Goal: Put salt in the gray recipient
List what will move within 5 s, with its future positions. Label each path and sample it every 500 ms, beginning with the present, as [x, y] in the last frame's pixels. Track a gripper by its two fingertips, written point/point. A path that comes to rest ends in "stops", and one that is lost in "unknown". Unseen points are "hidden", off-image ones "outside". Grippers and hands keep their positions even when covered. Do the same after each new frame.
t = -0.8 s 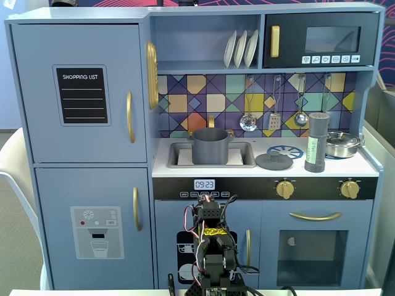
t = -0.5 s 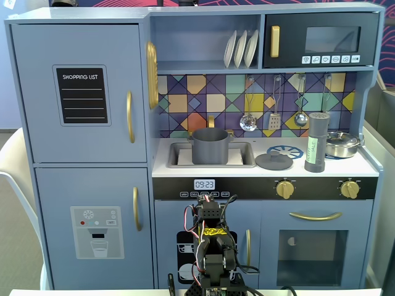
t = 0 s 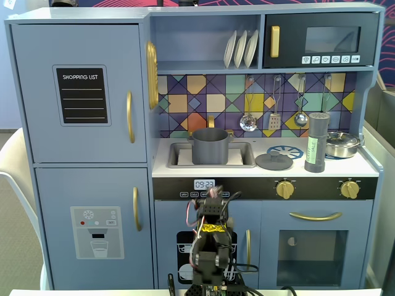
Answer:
gray salt shaker with green label: [317, 142] [317, 142] [317, 142] [317, 142] [317, 142] [315, 139] [295, 110] [243, 97] [202, 96] [196, 106] [191, 112]
black robot gripper: [220, 202]/[214, 202] [262, 178]/[249, 178] [304, 153]/[284, 153] [322, 145]/[298, 146] [331, 140]/[306, 141] [329, 133]/[306, 136] [304, 114]/[287, 104] [244, 107]/[239, 89] [199, 105]/[206, 88] [192, 114]/[201, 96] [188, 118]/[197, 102]

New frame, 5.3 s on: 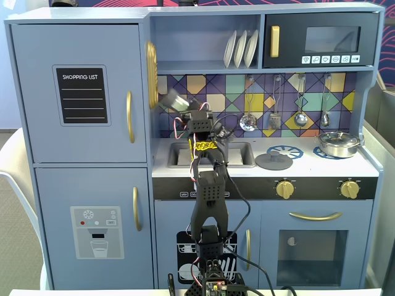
gray salt shaker with green label: [191, 112] [191, 98] [199, 106] [230, 94] [292, 103] [310, 124] [312, 134] [315, 142] stops
black robot gripper: [188, 118]/[196, 101] [188, 107]/[199, 90] [196, 113]/[204, 96] [236, 101]/[230, 86] [305, 102]/[283, 99] [325, 118]/[301, 119] [326, 128]/[303, 130] [329, 136]/[305, 138] [331, 138]/[305, 140] [299, 147]/[277, 146] [256, 169]/[241, 167]

